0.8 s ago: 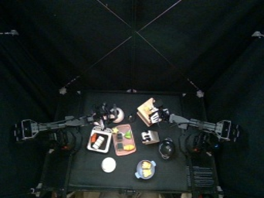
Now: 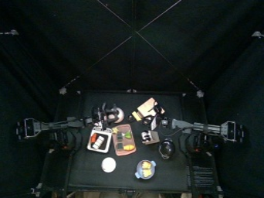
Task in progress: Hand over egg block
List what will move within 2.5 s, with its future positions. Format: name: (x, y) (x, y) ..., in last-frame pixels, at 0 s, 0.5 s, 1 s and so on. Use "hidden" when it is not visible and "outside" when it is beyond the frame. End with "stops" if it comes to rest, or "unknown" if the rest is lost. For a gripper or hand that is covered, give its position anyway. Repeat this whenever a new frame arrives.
yellow egg block: (137, 116) (132, 124) (129, 131) stops
robot's left gripper: (115, 118) (116, 125) (119, 128) (121, 129) stops
robot's right gripper: (143, 121) (139, 129) (137, 134) stops

